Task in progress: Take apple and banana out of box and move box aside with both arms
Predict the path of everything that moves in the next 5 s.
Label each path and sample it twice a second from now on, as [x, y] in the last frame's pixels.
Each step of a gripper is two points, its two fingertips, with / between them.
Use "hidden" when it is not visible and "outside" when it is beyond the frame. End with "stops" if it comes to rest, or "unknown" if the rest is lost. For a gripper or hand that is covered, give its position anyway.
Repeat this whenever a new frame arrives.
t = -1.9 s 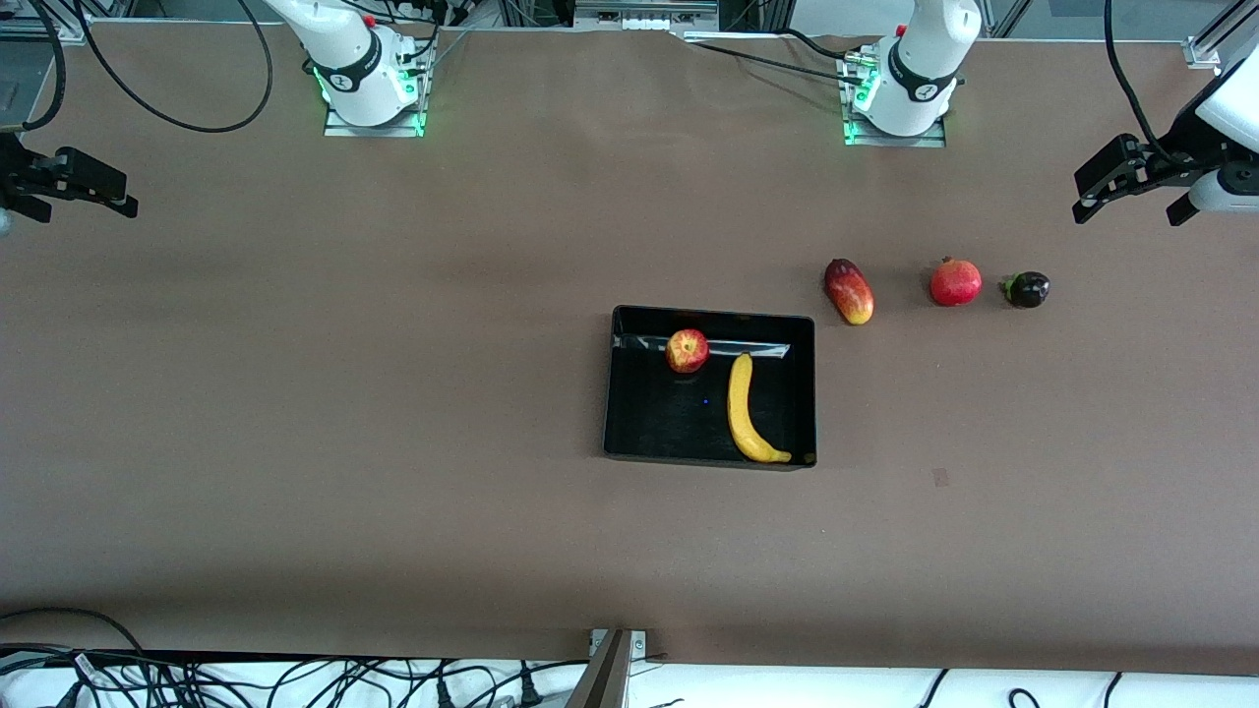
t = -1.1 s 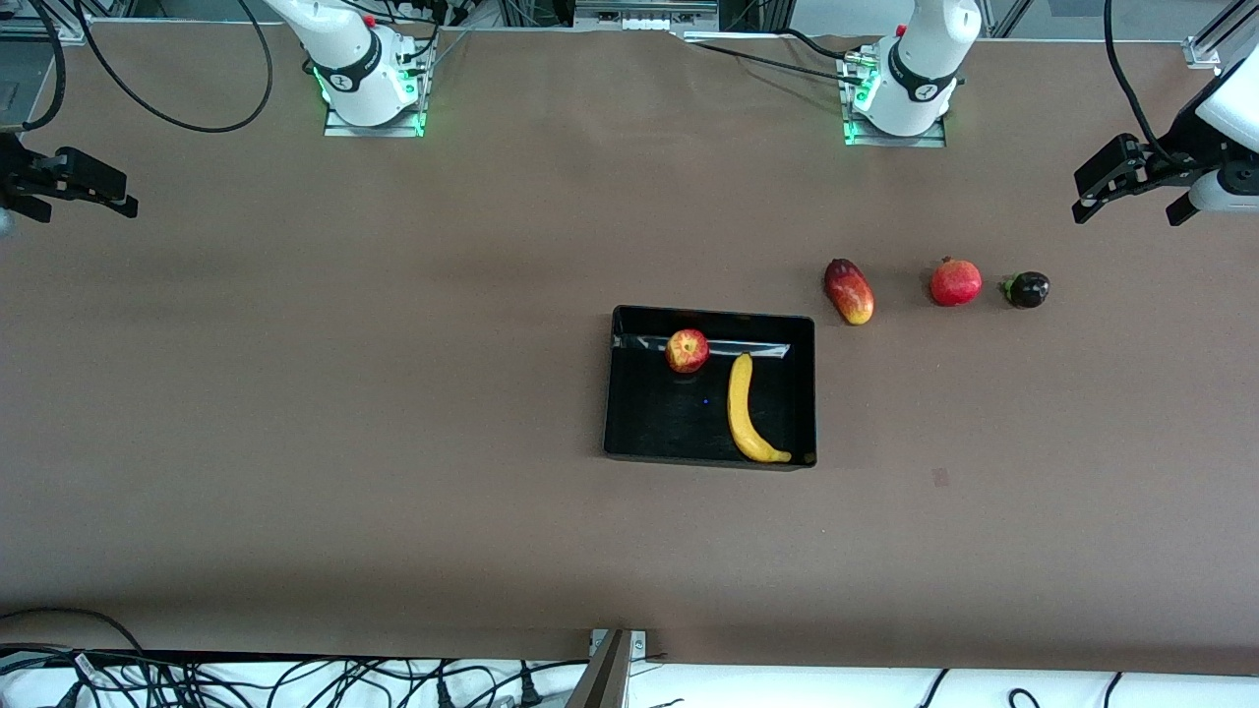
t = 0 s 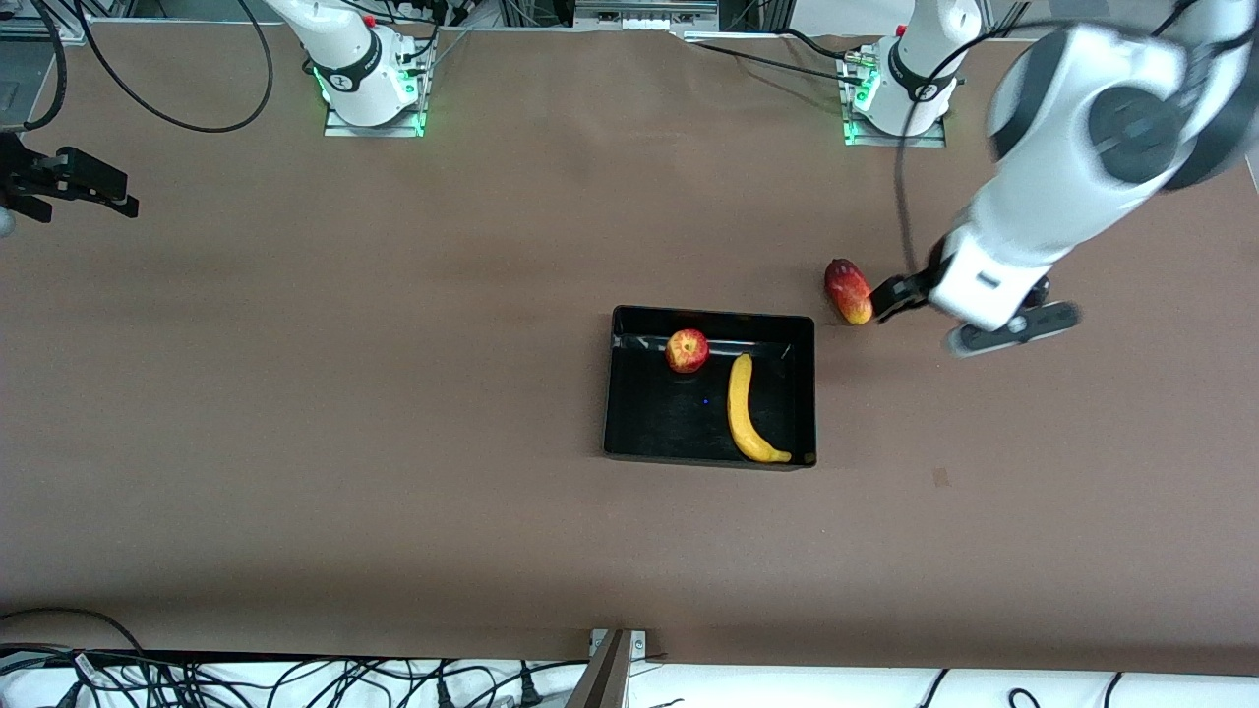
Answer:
red-yellow apple: [687, 350] [687, 350] [687, 350] [687, 350] hidden hidden hidden hidden [806, 367] [915, 394] [928, 405]
robot's left gripper: [883, 316]/[949, 300] [755, 367]/[805, 340] [711, 369]/[757, 340] [681, 375]/[726, 347] [668, 378]/[712, 352] [662, 373]/[705, 347] [667, 368]/[699, 349] [678, 372]/[708, 353] [773, 380]/[809, 361] [926, 410]/[965, 402] [893, 415]/[929, 411]
robot's right gripper: [52, 214]/[132, 210] [52, 214]/[132, 210] [52, 214]/[132, 210] [52, 214]/[132, 210] [53, 212]/[133, 208] [54, 212]/[133, 207] [53, 212]/[133, 208] [53, 224]/[133, 220] [52, 244]/[132, 240] [53, 255]/[133, 251] [53, 255]/[133, 252]

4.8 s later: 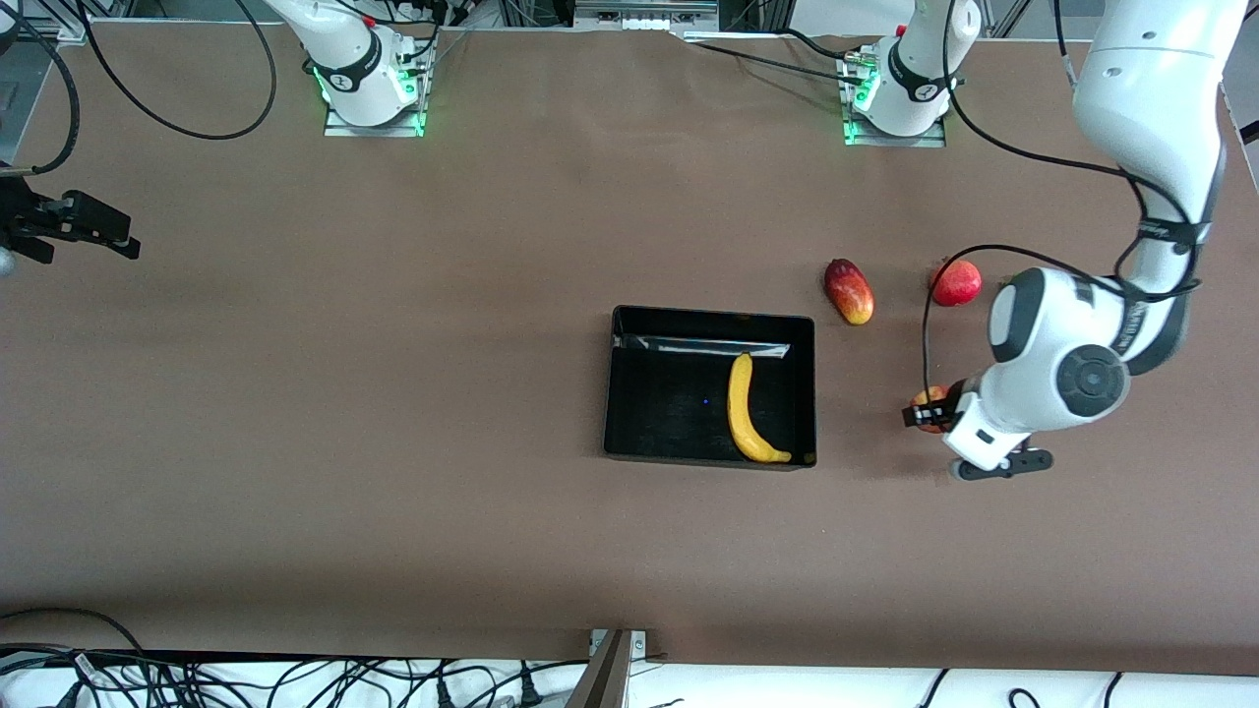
yellow banana: [748, 413] [748, 413] [748, 413] [748, 413] [748, 413] [748, 413] [748, 413] [748, 413] [748, 412] [750, 411] [774, 405]
robot's left gripper: [909, 419]/[946, 413] [898, 412]/[933, 409] [905, 413]/[941, 411] [904, 416]/[956, 413] [857, 404]/[913, 392] [736, 370]/[788, 355] [713, 384]/[763, 369] [713, 398]/[762, 383] [713, 404]/[760, 389] [722, 406]/[743, 399] [738, 410]/[756, 403]

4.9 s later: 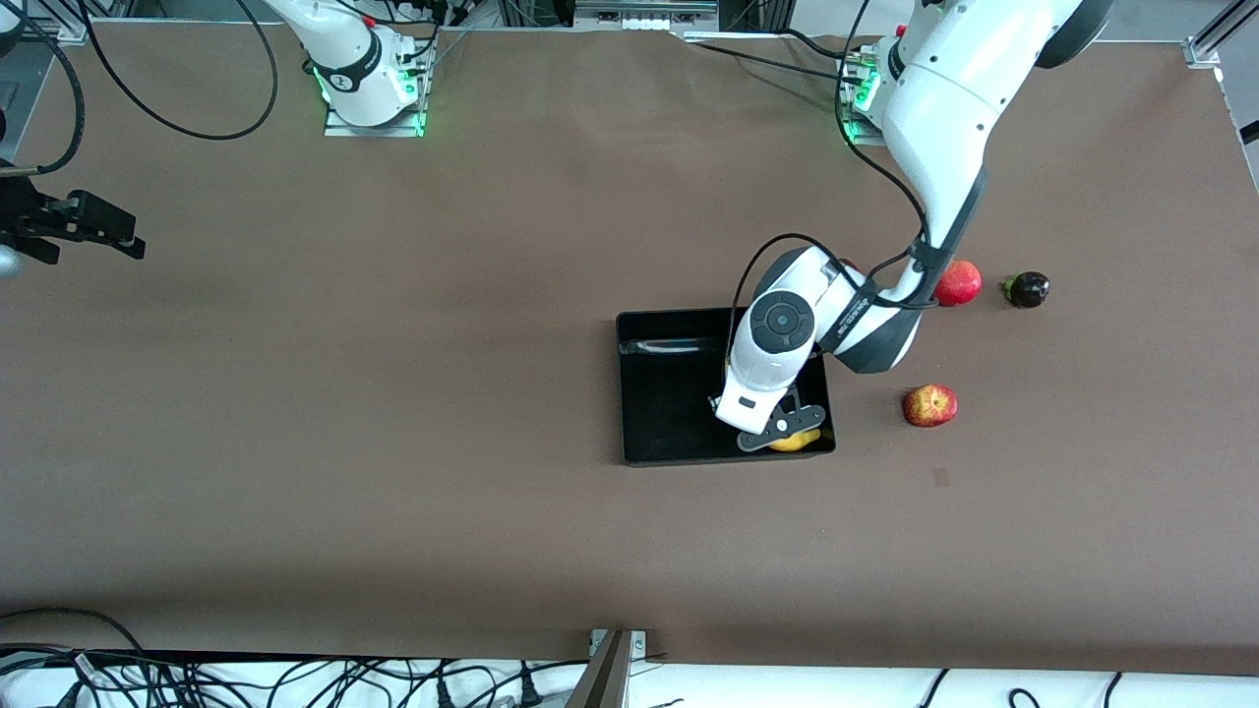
yellow banana: [767, 407] [806, 395] [997, 416] [1009, 436] [1009, 431] [1001, 423] [1000, 417] stops
black rectangular box: [726, 384] [726, 384] [726, 384] [726, 384] [726, 384] [723, 388] [708, 407] [675, 426] [570, 409] [437, 387] [375, 365]
robot's left gripper: [735, 411]/[753, 403] [793, 400]/[813, 393] [975, 409]/[997, 410] [987, 424]/[1007, 428] [984, 415]/[1003, 420] [979, 403]/[997, 409] [979, 391]/[999, 398] [990, 385]/[1042, 398] [1037, 349]/[1105, 356] [1065, 300]/[1141, 308] [1060, 240]/[1141, 249]
robot's right gripper: [58, 256]/[138, 251] [58, 256]/[138, 251] [139, 263]/[215, 250] [353, 319]/[416, 304] [538, 352]/[596, 347] [588, 361]/[641, 357] [610, 371]/[629, 370] [581, 393]/[583, 393] [468, 378]/[471, 378] [314, 360]/[317, 360] [248, 341]/[251, 341]

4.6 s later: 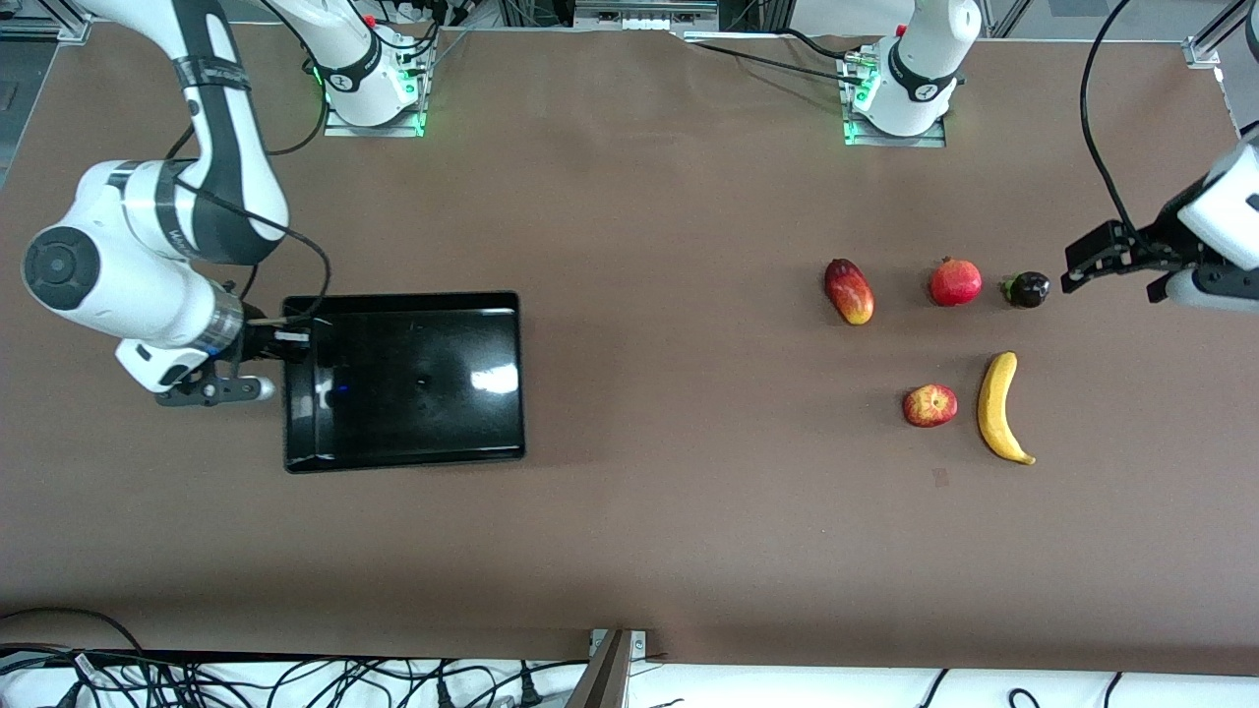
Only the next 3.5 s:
black rectangular box: [403, 382] [365, 360] [327, 339] [336, 340] stops
robot's left gripper: [1066, 284]/[1145, 293] [1057, 236]/[1137, 245] [1068, 233]/[1148, 241] [1046, 180]/[1132, 187] [1080, 176]/[1167, 182] stops
robot's right gripper: [291, 356]/[294, 356] [249, 339]/[252, 339] [235, 314]/[237, 314] [222, 312]/[253, 311] [148, 287]/[210, 284] [92, 266]/[169, 262] [64, 260]/[151, 257] [60, 238]/[140, 243]

